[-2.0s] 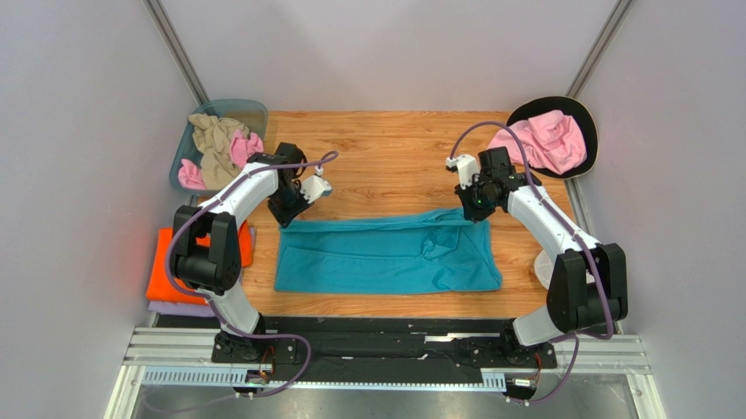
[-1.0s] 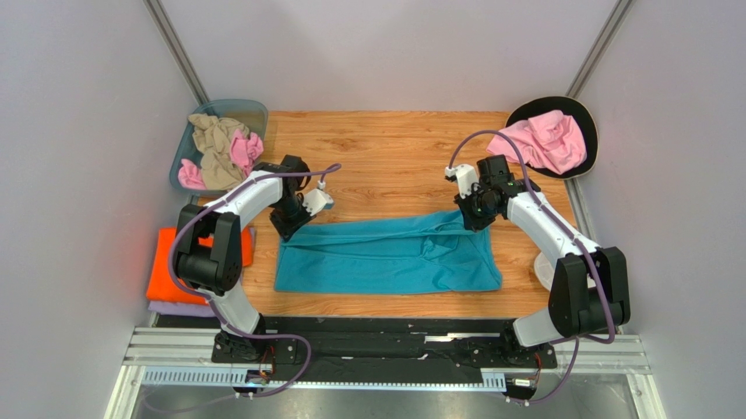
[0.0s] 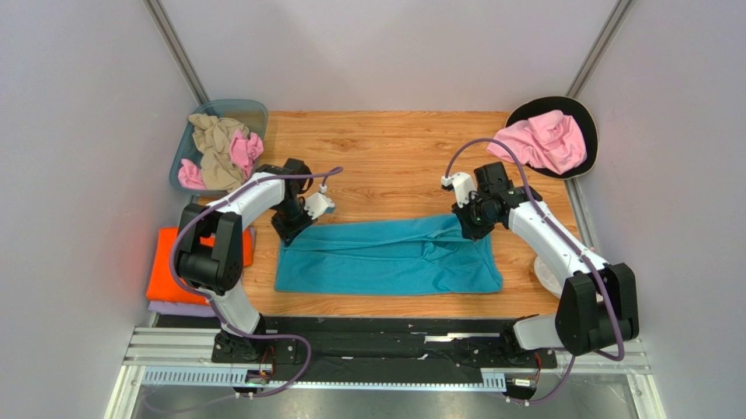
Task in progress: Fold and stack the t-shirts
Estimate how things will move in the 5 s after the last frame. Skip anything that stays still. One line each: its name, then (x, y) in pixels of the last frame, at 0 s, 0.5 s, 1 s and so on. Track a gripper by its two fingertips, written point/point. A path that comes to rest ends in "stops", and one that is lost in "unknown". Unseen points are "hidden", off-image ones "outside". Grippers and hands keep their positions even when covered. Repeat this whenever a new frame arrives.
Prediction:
robot's left gripper: (288, 245)/(288, 245) (289, 246)/(289, 246) (289, 246)/(289, 246) (289, 247)/(289, 247) (288, 248)/(288, 248) (287, 244)/(287, 244) (283, 236)/(298, 257) (293, 220)/(307, 241) (293, 218)/(308, 240) (286, 234)/(301, 256) (285, 238)/(299, 262)
robot's right gripper: (464, 236)/(464, 236) (462, 240)/(462, 240) (463, 246)/(463, 246) (456, 262)/(469, 250) (452, 260)/(466, 247) (452, 263)/(465, 250) stops

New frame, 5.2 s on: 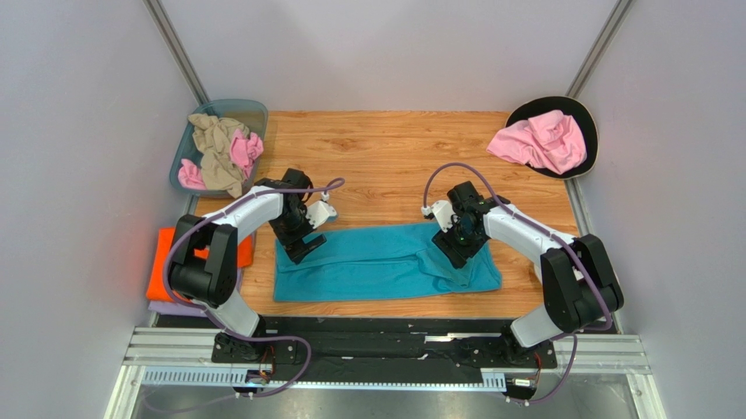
teal t-shirt: (387, 262) (387, 262) (387, 259) (388, 246) (389, 236) (389, 234) (389, 233) (389, 229) (392, 223) (395, 218) (395, 216)
robot's left gripper: (284, 239)/(298, 262) (284, 222)/(299, 247) (291, 222)/(304, 248) (296, 223)/(308, 249) (302, 215)/(314, 241) (329, 220)/(335, 248) (342, 222)/(345, 251) (346, 223)/(347, 253) (368, 225)/(365, 254) (385, 226)/(379, 255) (396, 228)/(388, 258)
robot's right gripper: (454, 266)/(466, 254) (455, 266)/(466, 254) (458, 259)/(470, 245) (456, 217)/(468, 203) (454, 189)/(467, 176) (454, 183)/(468, 170) (454, 191)/(467, 178) (450, 181)/(463, 169) (444, 166)/(456, 154) (429, 158)/(441, 145) (413, 155)/(424, 142)

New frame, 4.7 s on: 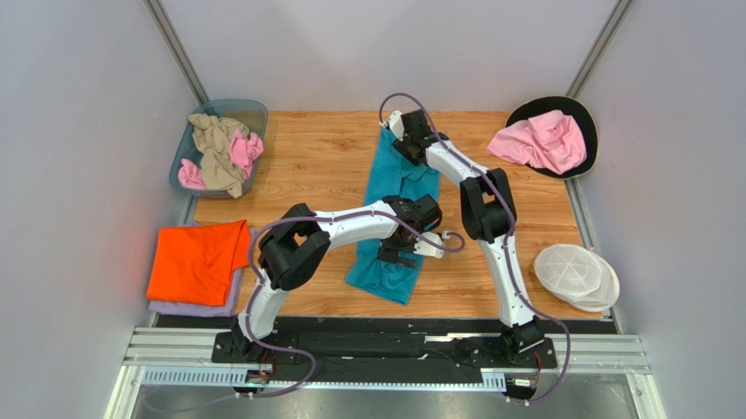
robot's left gripper: (392, 228)/(385, 257) (397, 229)/(390, 259) (402, 234)/(395, 264) (401, 226)/(395, 257) (397, 192)/(395, 225) (313, 136)/(335, 166) (296, 156)/(318, 182) (299, 166)/(319, 191) (299, 168)/(318, 193) stops
robot's right gripper: (418, 156)/(430, 143) (409, 155)/(421, 141) (403, 157)/(414, 143) (404, 157)/(415, 142) (407, 156)/(423, 136) (422, 168)/(444, 145) (421, 265)/(432, 234) (404, 306)/(404, 274) (402, 311)/(400, 280) (402, 313)/(400, 284) (400, 310)/(398, 290)

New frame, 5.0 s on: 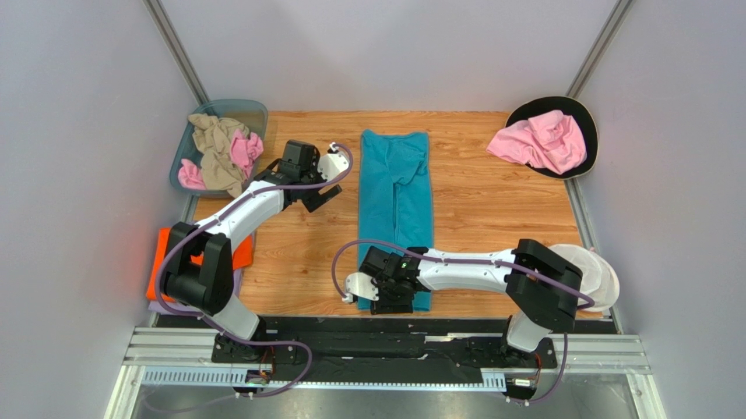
teal t-shirt: (395, 220) (395, 219) (393, 233) (391, 227) (393, 212) (395, 207) (396, 202) (396, 197) stops
robot's left gripper: (300, 174)/(318, 199) (299, 176)/(317, 202) (299, 177)/(316, 202) (298, 177)/(315, 202) (298, 177)/(315, 202) (298, 176)/(316, 201) (299, 176)/(316, 201) (300, 177)/(317, 202) (294, 172)/(313, 196) (270, 144)/(295, 164) (259, 144)/(284, 163)
robot's right gripper: (399, 308)/(397, 291) (395, 298)/(395, 298) (391, 316)/(391, 316) (383, 298)/(383, 298) (393, 248)/(393, 248) (399, 227)/(399, 227) (398, 218)/(398, 218) (397, 211)/(397, 211) (395, 212)/(397, 194) (396, 204)/(402, 185) (389, 189)/(397, 170)

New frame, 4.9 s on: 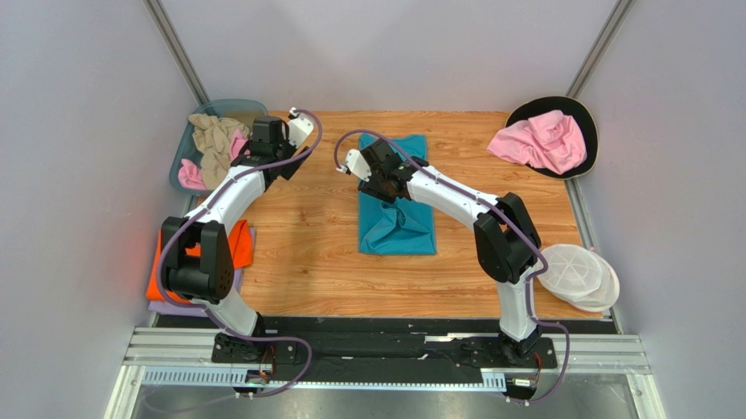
robot's left gripper: (261, 144)/(286, 163) (256, 144)/(282, 163) (256, 146)/(282, 165) (257, 152)/(283, 171) (258, 152)/(283, 171) (258, 154)/(283, 173) stops
robot's right gripper: (389, 192)/(397, 174) (398, 197)/(406, 178) (407, 214)/(415, 195) (400, 221)/(407, 203) (385, 212)/(393, 193) (372, 213)/(380, 195) (371, 218)/(379, 199) (400, 236)/(408, 216) (405, 232)/(413, 214) (405, 230)/(409, 221) (409, 224)/(409, 224)

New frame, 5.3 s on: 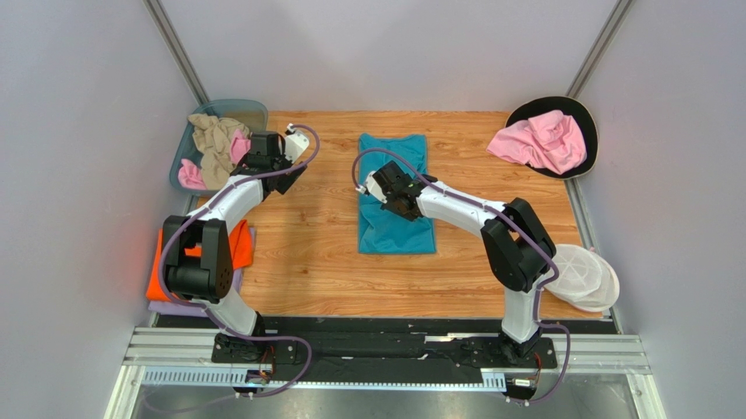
robot's right gripper: (415, 208)/(415, 208) (424, 191)/(425, 190) (418, 204)/(430, 186) (411, 206)/(423, 187) (416, 212)/(427, 193) (418, 201)/(429, 183) (421, 191)/(433, 173) (423, 193)/(435, 175) (416, 193)/(429, 175) (395, 206)/(407, 186) (387, 220)/(396, 200)

